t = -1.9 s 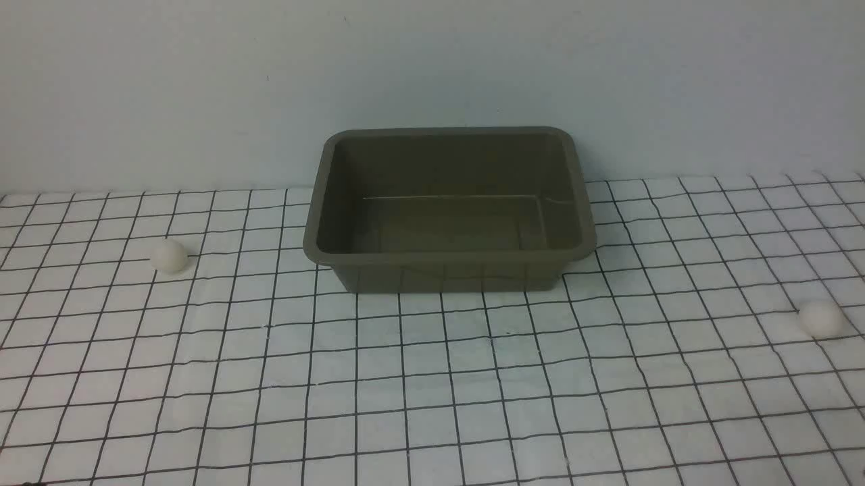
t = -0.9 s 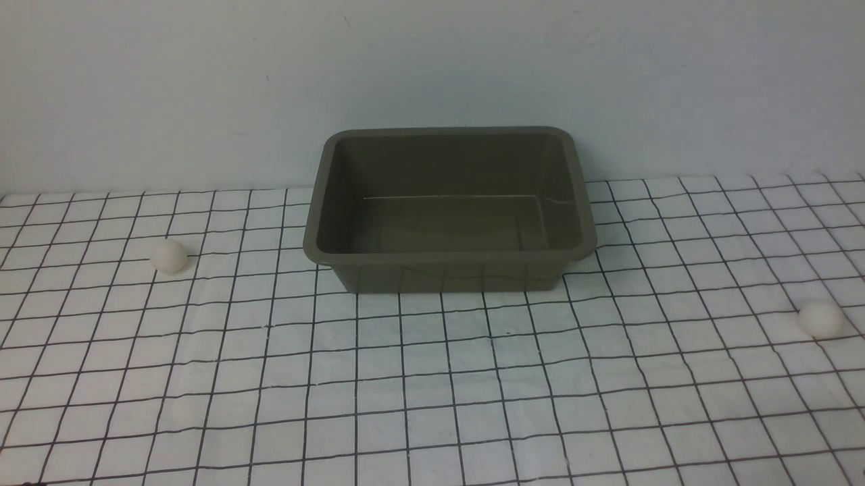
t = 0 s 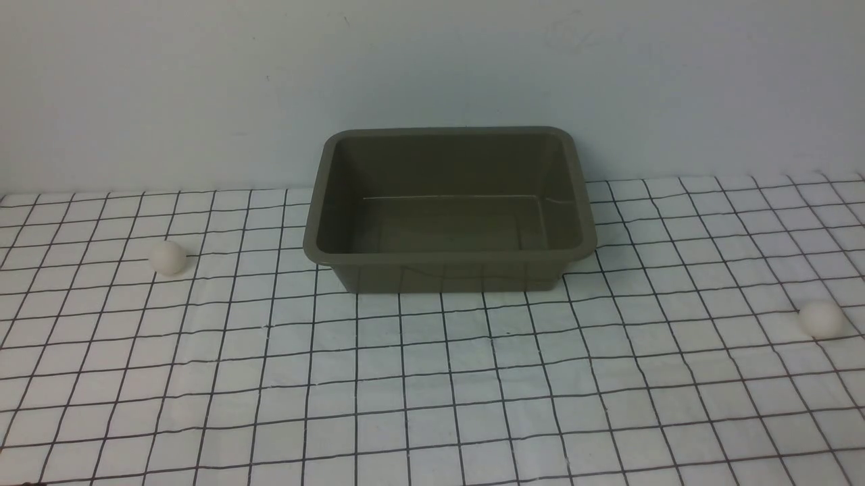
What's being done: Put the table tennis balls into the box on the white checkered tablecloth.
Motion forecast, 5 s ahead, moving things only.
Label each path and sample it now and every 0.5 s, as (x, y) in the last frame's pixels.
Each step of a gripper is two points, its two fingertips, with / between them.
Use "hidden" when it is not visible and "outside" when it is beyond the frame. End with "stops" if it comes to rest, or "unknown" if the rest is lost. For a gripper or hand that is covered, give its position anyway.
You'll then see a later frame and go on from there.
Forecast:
white table tennis ball: (820, 319) (820, 319) (820, 319) (820, 319) (820, 319) (820, 319) (820, 319) (766, 261) (712, 204) (568, 144) (504, 205)
robot's right gripper: outside outside outside (861, 283)/outside (849, 258)/outside (801, 299)/(862, 308) (794, 302)/(852, 310) (788, 327)/(845, 336) (791, 302)/(828, 307) (559, 157)/(590, 156) (474, 216)/(503, 212)

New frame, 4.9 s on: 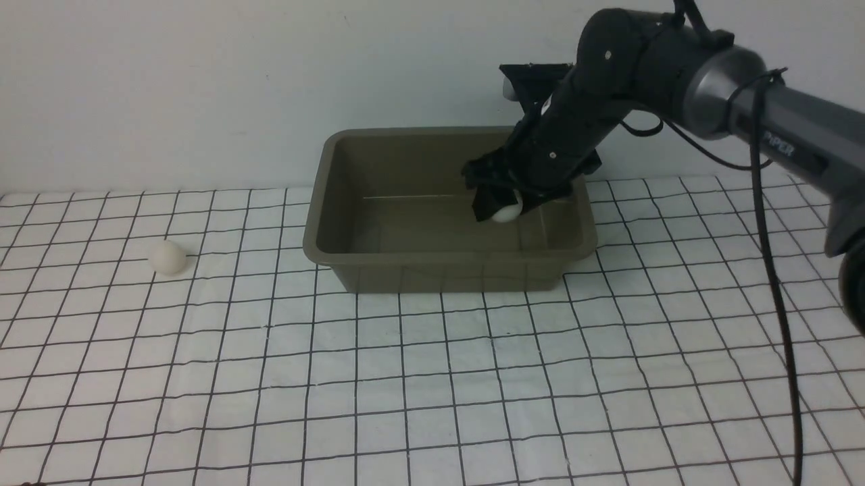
white table tennis ball: (504, 205) hidden (441, 261) (413, 264) hidden hidden hidden (414, 266) (413, 264) (410, 264) (401, 265)
robot's left gripper: outside outside outside outside outside outside outside (6, 416)/(6, 416) outside (40, 144)/(52, 146) (161, 194)/(219, 202)
robot's right gripper: (476, 214)/(506, 210) (464, 208)/(506, 204) (525, 88)/(540, 83) outside outside outside stops

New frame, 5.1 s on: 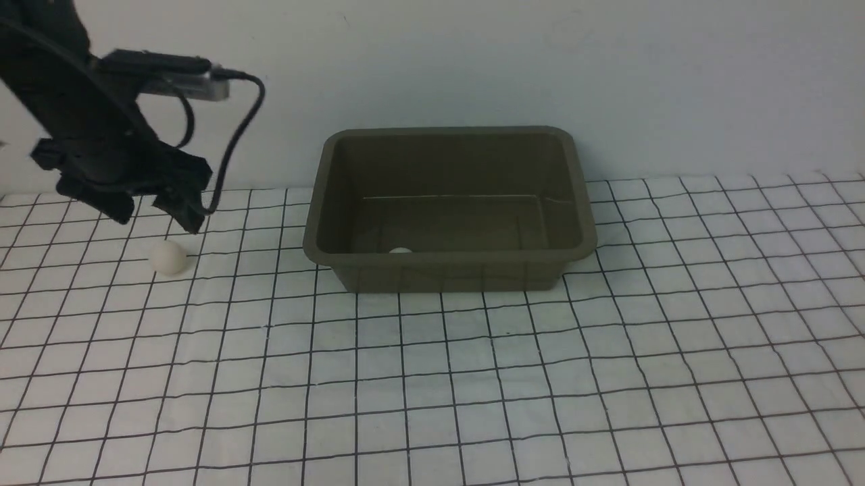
white table tennis ball: (400, 265) (403, 263) (406, 263) (406, 263) (406, 263) (406, 263) (406, 263) (406, 263) (415, 265) (429, 267) (439, 266)
white table tennis ball: (169, 258) (169, 258) (169, 258) (169, 258) (169, 258) (169, 258) (164, 261) (181, 147) (251, 130) (343, 190) (382, 197)
robot's left gripper: (157, 167)/(213, 176) (49, 175)/(103, 176) (111, 208)/(157, 205) (136, 231)/(180, 229) (146, 261)/(188, 259) (161, 265)/(200, 261) (160, 267)/(188, 265) (143, 135)/(175, 131) (331, 130)/(362, 132) (381, 215)/(422, 239) (393, 87)/(396, 88)

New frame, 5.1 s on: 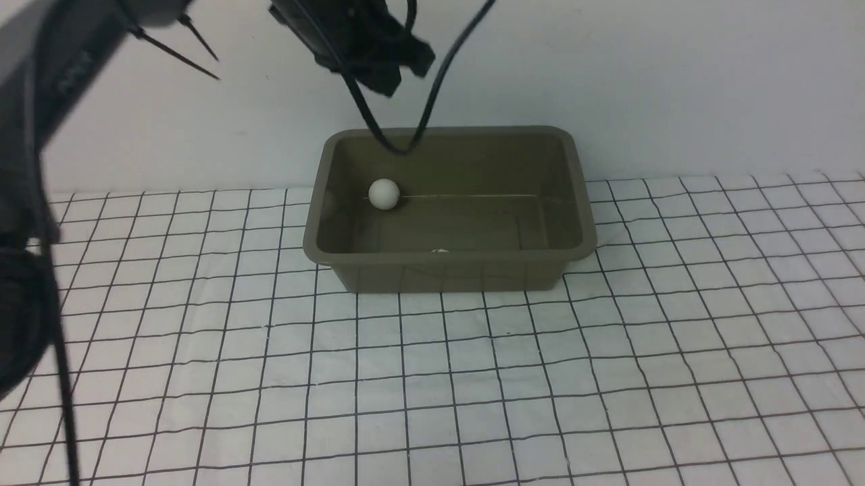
white table tennis ball: (441, 266) (439, 263) (430, 263) (406, 265) (395, 265) (403, 265) (412, 264) stops
white table tennis ball: (384, 194) (411, 194) (441, 197) (472, 198) (502, 196) (502, 194) (481, 198) (470, 199) (480, 198) stops
robot's left gripper: (400, 51)/(400, 51) outside outside outside outside outside outside stops

